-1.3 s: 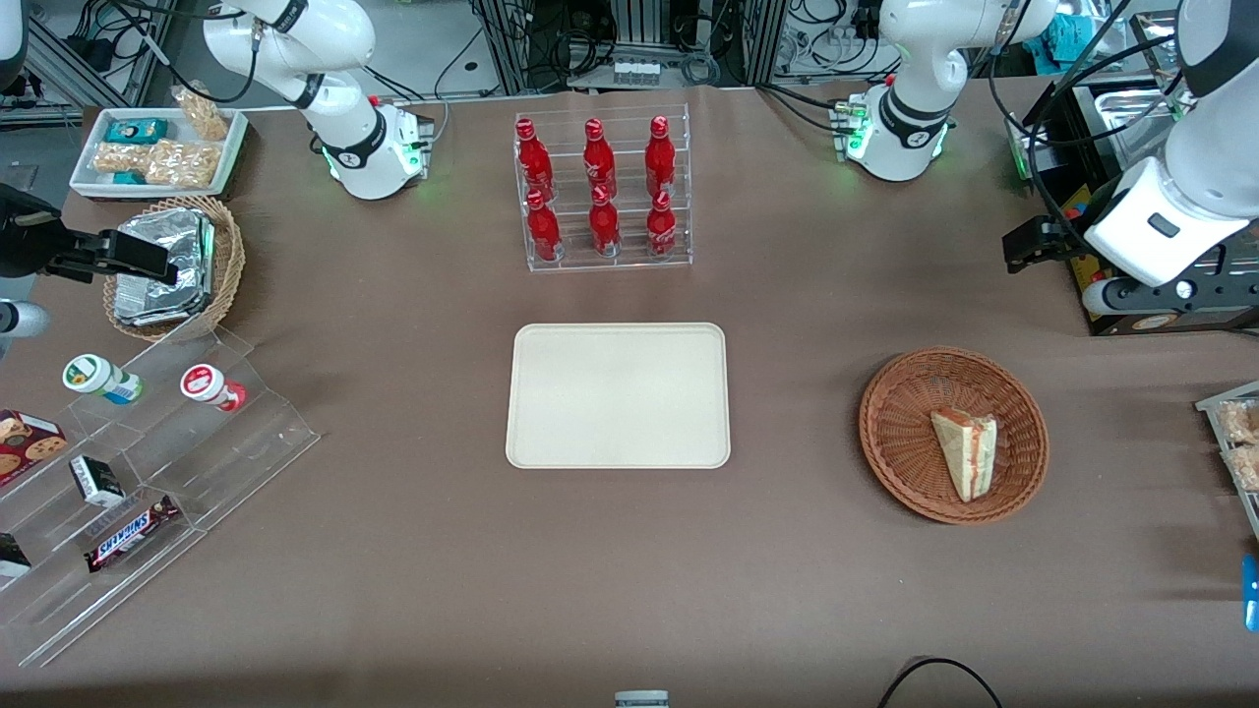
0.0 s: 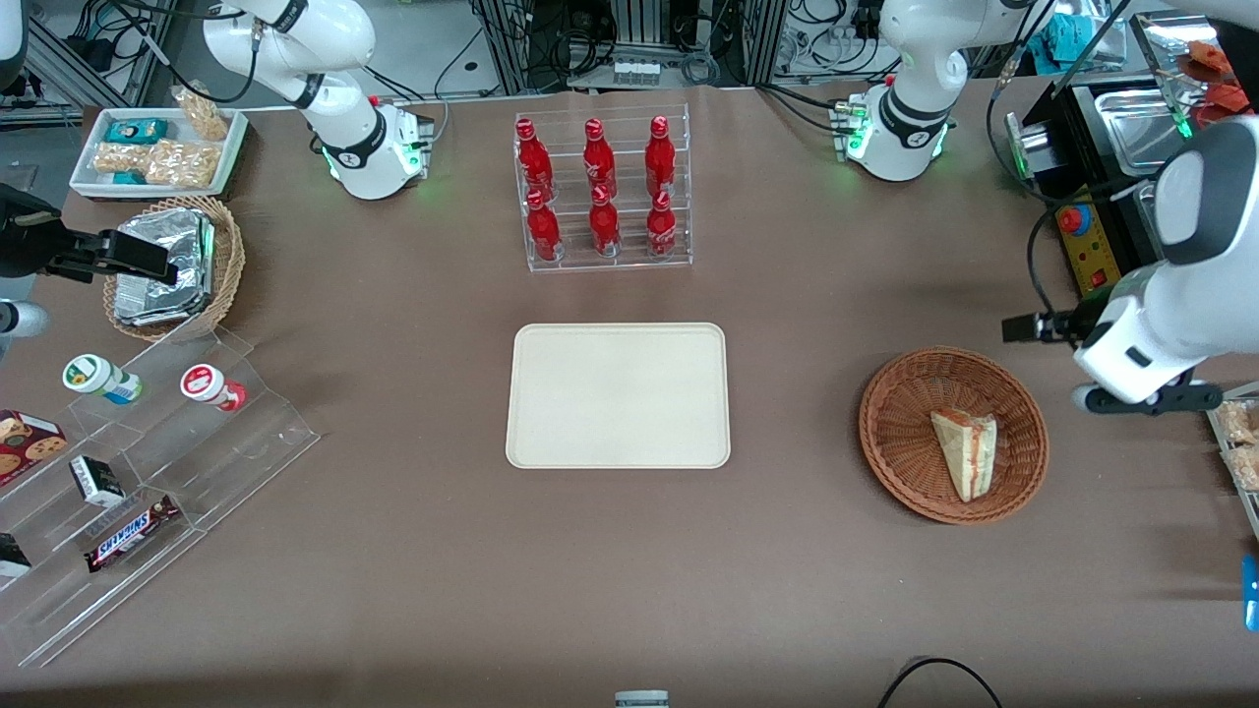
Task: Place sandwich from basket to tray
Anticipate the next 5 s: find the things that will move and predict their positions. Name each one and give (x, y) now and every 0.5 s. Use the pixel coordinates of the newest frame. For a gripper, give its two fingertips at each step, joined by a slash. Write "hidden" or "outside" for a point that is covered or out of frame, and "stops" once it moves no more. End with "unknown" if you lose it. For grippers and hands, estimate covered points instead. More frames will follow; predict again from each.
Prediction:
wedge sandwich: (966, 450) (966, 450) (966, 450) (965, 452) (964, 452) (964, 452) (963, 452) (955, 444) (909, 410) (779, 377) (684, 365)
gripper: (1010, 334)/(1082, 330) (968, 376)/(1031, 373) (969, 412)/(1023, 403) (956, 430)/(1004, 416) (958, 436)/(1004, 417) (953, 440)/(997, 420) (955, 437)/(979, 426) (958, 434)/(967, 431) (921, 380)/(929, 379) (781, 327)/(789, 328) (678, 331)/(686, 331)

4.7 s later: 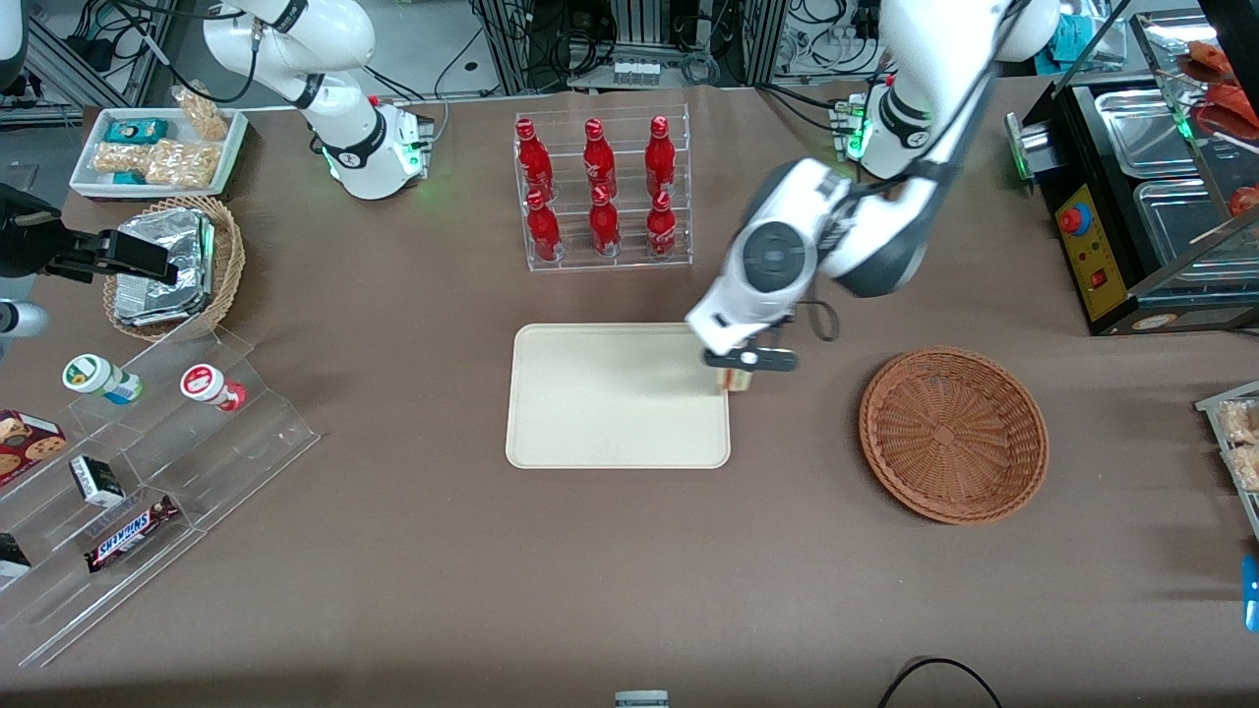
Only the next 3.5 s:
wedge sandwich: (734, 366) (658, 364) (626, 364) stops
gripper: (738, 323)/(746, 323) (658, 335)/(665, 334) (620, 337)/(632, 336) (602, 353)/(649, 348) (651, 370)/(711, 357) (829, 319)/(901, 308) (1044, 275)/(1123, 262) (1007, 246)/(1089, 232)

